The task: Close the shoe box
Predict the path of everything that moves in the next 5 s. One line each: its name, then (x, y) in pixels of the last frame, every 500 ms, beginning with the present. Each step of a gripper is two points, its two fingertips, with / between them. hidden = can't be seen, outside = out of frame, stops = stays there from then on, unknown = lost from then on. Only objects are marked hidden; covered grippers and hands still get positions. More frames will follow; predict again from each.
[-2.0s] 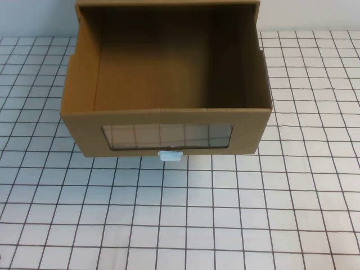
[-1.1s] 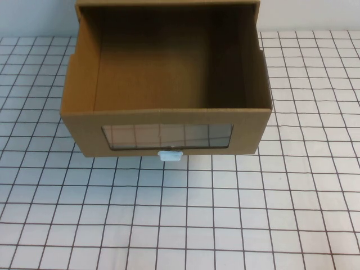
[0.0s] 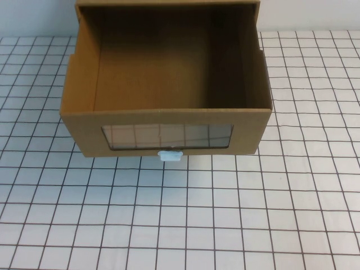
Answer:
brown cardboard shoe box drawer with window: (166, 83) (166, 83) (166, 83) (166, 83) (166, 83) (166, 83) (166, 83) (166, 83) (166, 82) (168, 69) (168, 64)
left gripper: outside outside outside outside (81, 6)/(81, 2) outside outside outside outside (94, 2)/(100, 1) (94, 2)/(100, 1)
right gripper: outside outside outside outside outside (258, 94)/(260, 87) (201, 112)/(203, 105) (158, 128)/(161, 122) (146, 128)/(148, 123) (173, 90)/(175, 85) (154, 87)/(156, 82)

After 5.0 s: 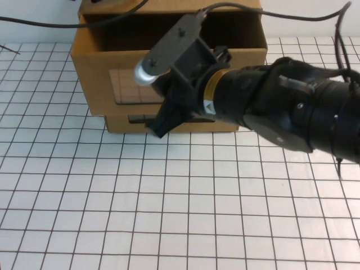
brown cardboard shoe box drawer with window: (168, 64) (168, 64) (169, 57) (170, 50) (170, 47) (170, 47) (171, 44) (171, 41) (170, 37) stops
right gripper: (154, 87)/(156, 82) (127, 110)/(130, 105) (132, 83)/(135, 79) (137, 57)/(139, 53) (149, 34)/(151, 30) (153, 43)/(155, 39) (159, 40)/(161, 35) (166, 44)/(167, 40) (173, 52)/(174, 47) outside outside

